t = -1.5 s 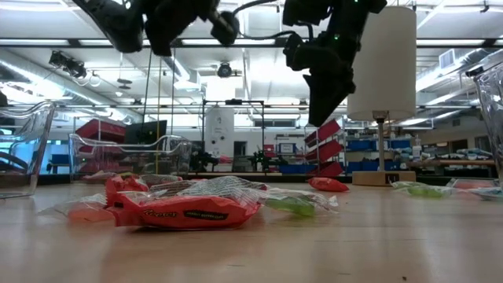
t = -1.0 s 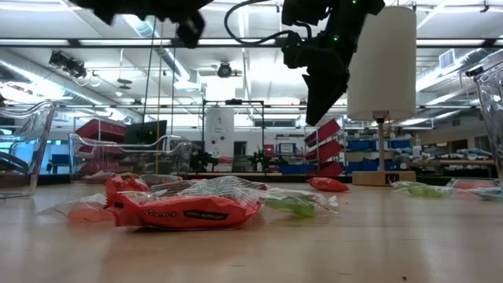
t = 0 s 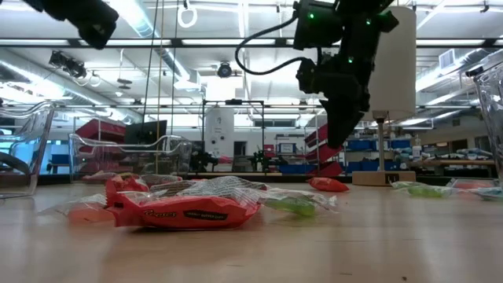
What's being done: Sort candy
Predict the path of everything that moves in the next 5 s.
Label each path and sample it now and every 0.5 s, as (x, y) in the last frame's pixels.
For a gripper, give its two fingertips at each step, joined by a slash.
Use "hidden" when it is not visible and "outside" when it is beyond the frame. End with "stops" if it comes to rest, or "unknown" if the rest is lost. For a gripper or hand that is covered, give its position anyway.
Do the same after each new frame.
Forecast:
red wrapped candy: (328, 185) (328, 185) (328, 185) (328, 185) (328, 185) (328, 185) (328, 185) (328, 185) (328, 185) (328, 183) (321, 168)
robot's left gripper: (117, 18)/(117, 18) (115, 16)/(115, 16) (125, 11)/(125, 11) (127, 32)/(127, 32) (123, 32)/(122, 32) (127, 33)/(127, 33) (134, 16)/(134, 16) (141, 27)/(141, 27) (142, 30)/(142, 30) (142, 42)/(142, 42) (146, 49)/(146, 49)
robot's right gripper: (332, 149)/(335, 149) (321, 148)/(326, 149) (298, 140)/(305, 142) (289, 134)/(298, 138) (301, 139)/(310, 142) (302, 139)/(310, 140) (326, 164)/(335, 164) (328, 176)/(337, 176) (325, 187)/(334, 186) (331, 187)/(335, 186) (327, 168)/(328, 168)

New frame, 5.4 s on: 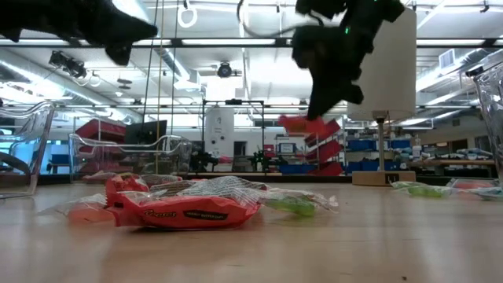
red wrapped candy: (303, 125) (354, 4) hidden hidden hidden hidden hidden hidden hidden hidden hidden
robot's left gripper: (156, 30)/(156, 30) (164, 21)/(164, 21) (167, 4)/(167, 3) (167, 1)/(167, 1) (171, 11)/(171, 11) (172, 12)/(172, 12) (172, 12)/(172, 12) (172, 12)/(172, 12) (172, 12)/(172, 12) (172, 13)/(172, 13) (172, 17)/(171, 17)
robot's right gripper: (310, 117)/(310, 117) outside outside outside outside outside outside outside outside (422, 29)/(423, 31) (389, 29)/(390, 31)

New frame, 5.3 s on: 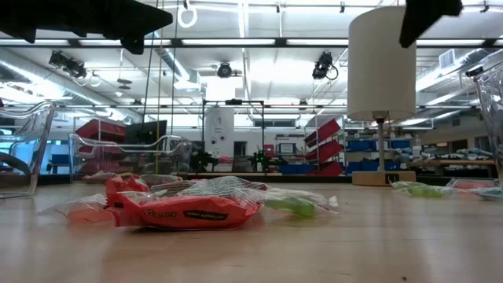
pink candy in clear wrapper: (473, 185) (473, 185) (473, 185) (473, 185) (473, 185) (473, 185) (473, 185) (471, 185) (467, 187) (464, 189) (455, 186)
blue candy in clear wrapper: (490, 193) (490, 193) (490, 193) (490, 193) (490, 193) (490, 193) (490, 193) (490, 193) (490, 193) (487, 194) (471, 193)
robot's left gripper: (172, 17)/(171, 17) (172, 17)/(171, 17) (172, 17)/(171, 17) (172, 17)/(171, 17) (172, 18)/(171, 17) (171, 19)/(171, 19) (171, 20)/(171, 20) (171, 26)/(170, 26) (170, 28)/(170, 27) (169, 34)/(169, 34) (169, 35)/(169, 35)
robot's right gripper: (405, 46)/(406, 47) (438, 82)/(441, 84) (500, 122)/outside outside outside outside outside outside outside outside (484, 188)/(484, 188)

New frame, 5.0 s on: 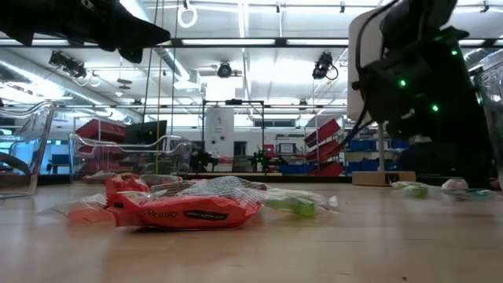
robot's right gripper: (484, 188)/(484, 188) outside (501, 195)/(501, 195) (466, 159)/(466, 159) (494, 161)/(494, 161) (489, 174)/(493, 173) (486, 180)/outside (481, 180)/outside (497, 202)/outside (499, 202)/outside (501, 202)/outside

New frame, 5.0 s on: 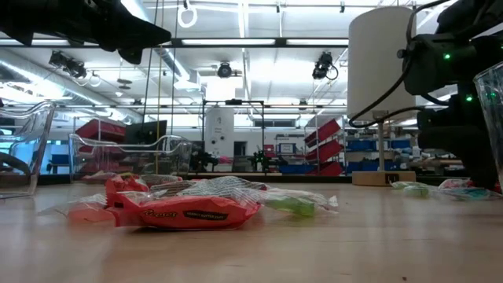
red wrapped candy: (483, 186) (483, 186) (467, 171) (441, 145) (378, 80) (374, 36) (441, 15) hidden hidden hidden hidden
robot's right gripper: (501, 202)/outside outside (501, 182)/outside (428, 152)/(437, 158) (351, 67)/(354, 80) (325, 18)/(327, 32) (414, 15)/(409, 31) outside outside outside outside

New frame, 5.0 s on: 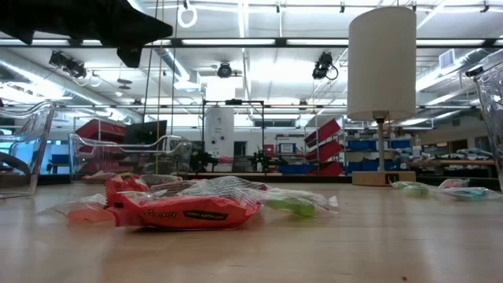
robot's left gripper: (172, 30)/(172, 30) (165, 19)/(165, 18) (171, 37)/(171, 37) (175, 83)/(175, 82) (161, 120)/(161, 120) (164, 138)/(163, 138) (162, 160)/(157, 161) (168, 166)/(163, 168) (167, 168)/(162, 171) (167, 171)/(162, 174) (167, 184)/(162, 189)
robot's right gripper: outside (431, 76)/(423, 81) (318, 65)/(318, 70) (300, 62)/(300, 67) (300, 62)/(301, 67) (313, 73)/(313, 78) (326, 83)/(326, 87) stops

